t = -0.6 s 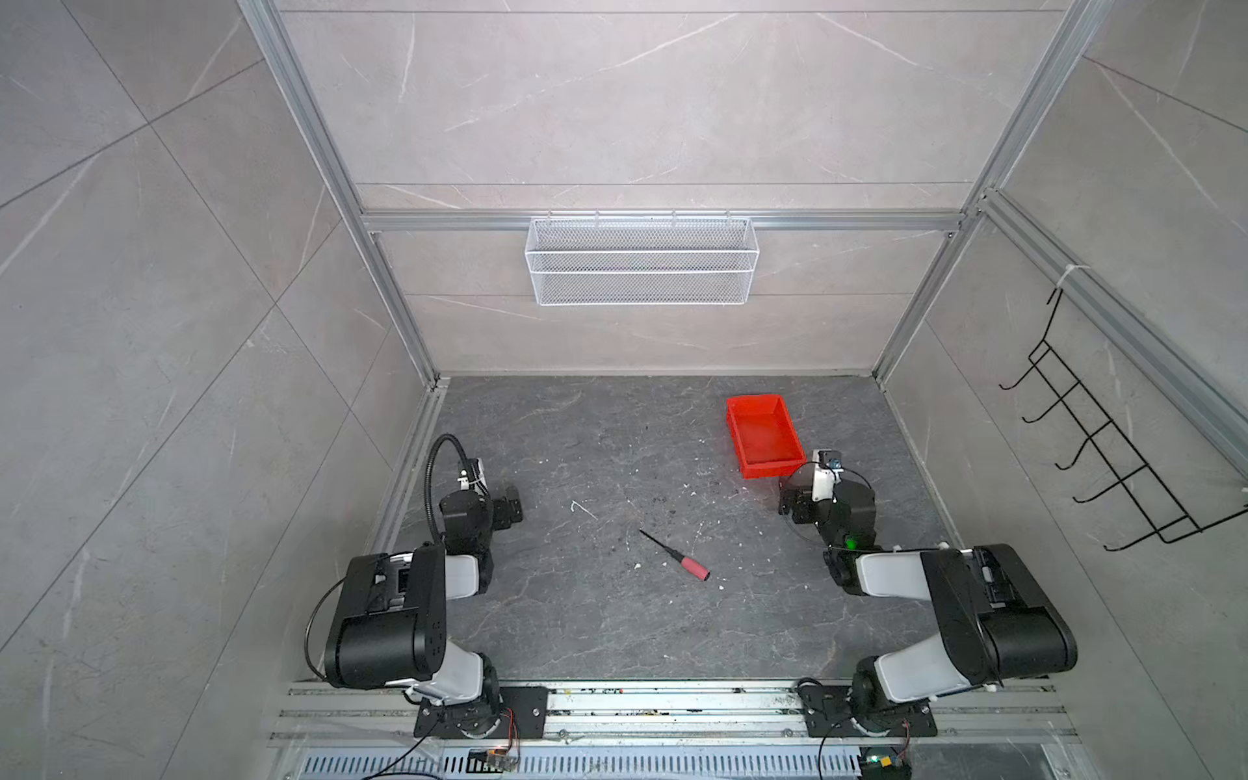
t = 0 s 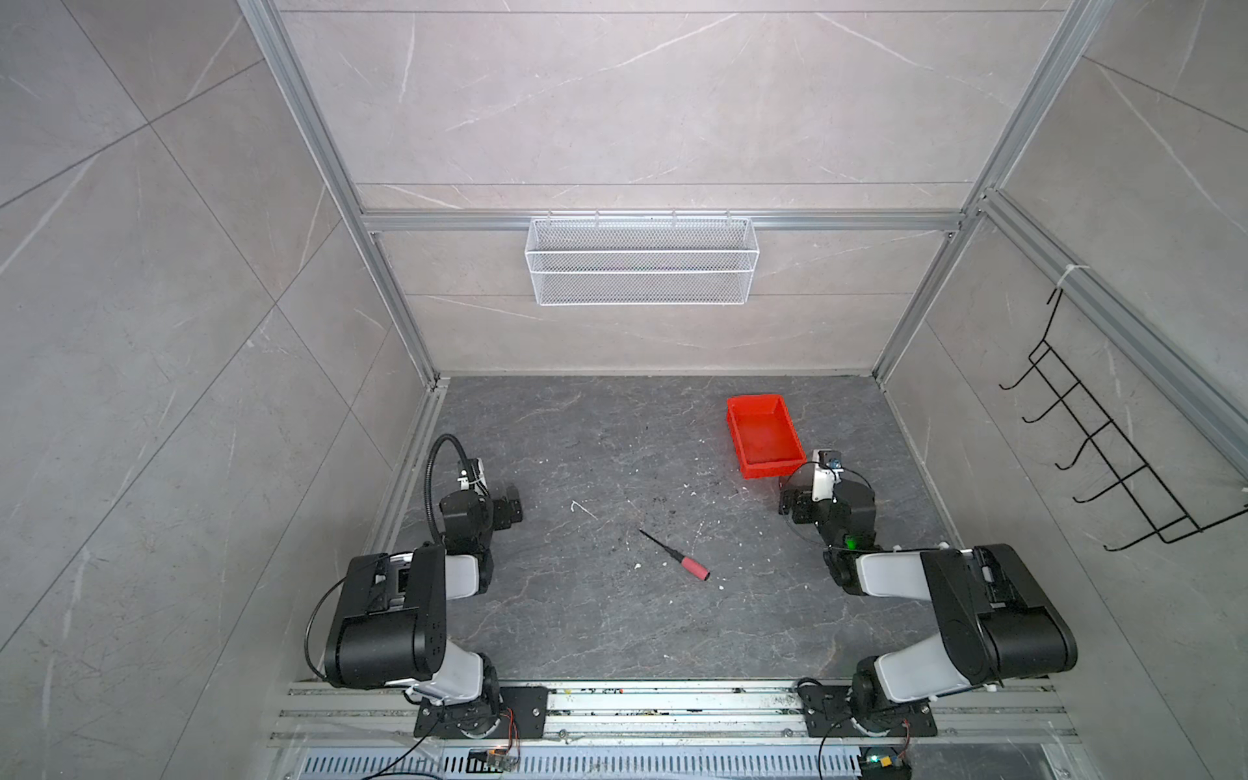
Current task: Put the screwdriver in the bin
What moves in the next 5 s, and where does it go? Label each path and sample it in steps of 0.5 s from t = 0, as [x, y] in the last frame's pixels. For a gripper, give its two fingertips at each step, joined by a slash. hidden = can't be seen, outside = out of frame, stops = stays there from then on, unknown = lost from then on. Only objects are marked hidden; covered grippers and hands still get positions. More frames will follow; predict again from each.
red-handled screwdriver: [677, 556] [677, 556] [677, 556] [677, 556] [677, 556] [677, 556] [677, 556] [679, 554] [687, 532] [716, 480] [753, 449]
left gripper: [517, 487]/[468, 487] [546, 482]/[495, 479] [575, 485]/[524, 474] [601, 523]/[560, 491] [619, 566]/[584, 523] [620, 577]/[587, 535] [620, 579]/[587, 536] [620, 578]/[587, 535] [625, 571]/[592, 529] [652, 551]/[617, 514] [694, 523]/[657, 491]
right gripper: [782, 478]/[829, 478] [788, 473]/[837, 473] [791, 471]/[842, 470] [769, 483]/[821, 477] [709, 529]/[753, 507] [671, 567]/[702, 540] [672, 573]/[700, 551] [679, 568]/[697, 556] [689, 547]/[701, 542] [716, 503]/[727, 500] [748, 469]/[760, 468]

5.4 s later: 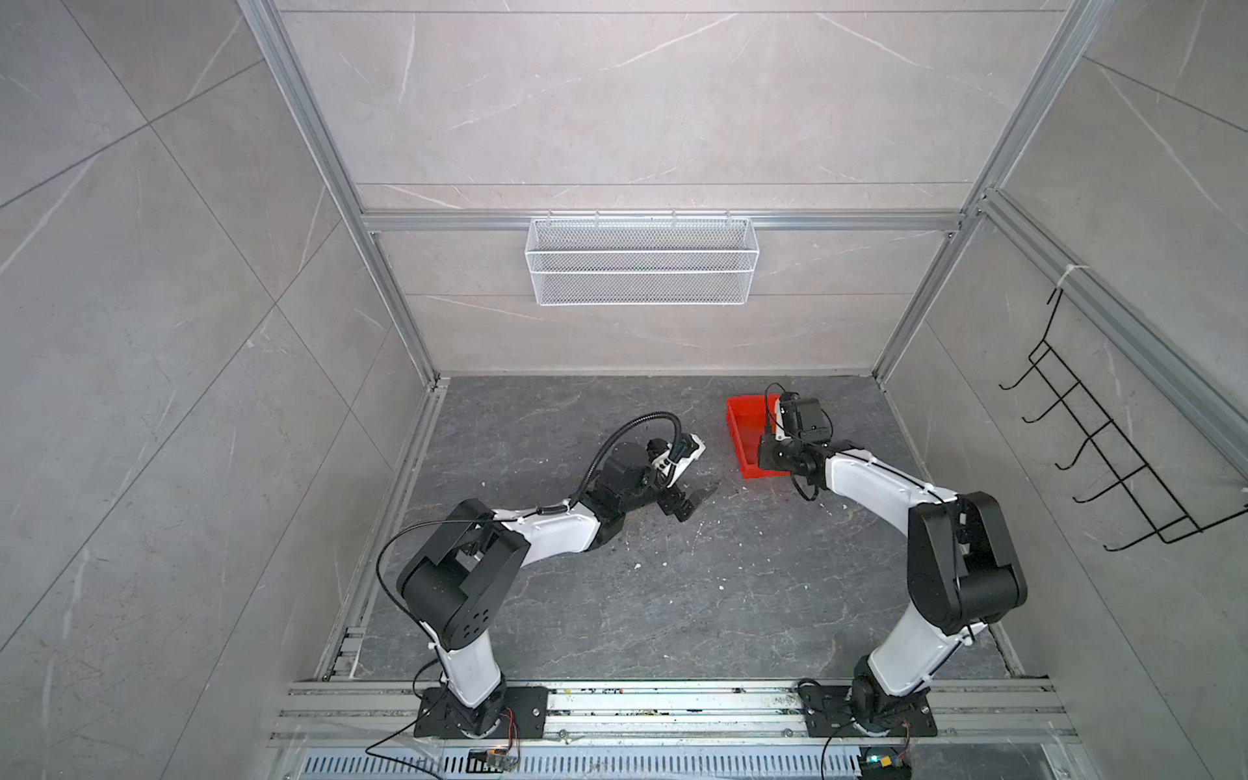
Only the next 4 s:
left gripper: [718, 484]/[681, 458] [720, 486]/[684, 459] [721, 487]/[684, 460] [710, 485]/[673, 457] [652, 478]/[611, 458] [569, 477]/[521, 470] [523, 490]/[476, 489] stops
right gripper: [762, 443]/[774, 443] [760, 440]/[772, 440] [756, 441]/[770, 440] [759, 424]/[781, 420] [771, 428]/[808, 426] [784, 463]/[833, 464] [784, 485]/[831, 486] stops

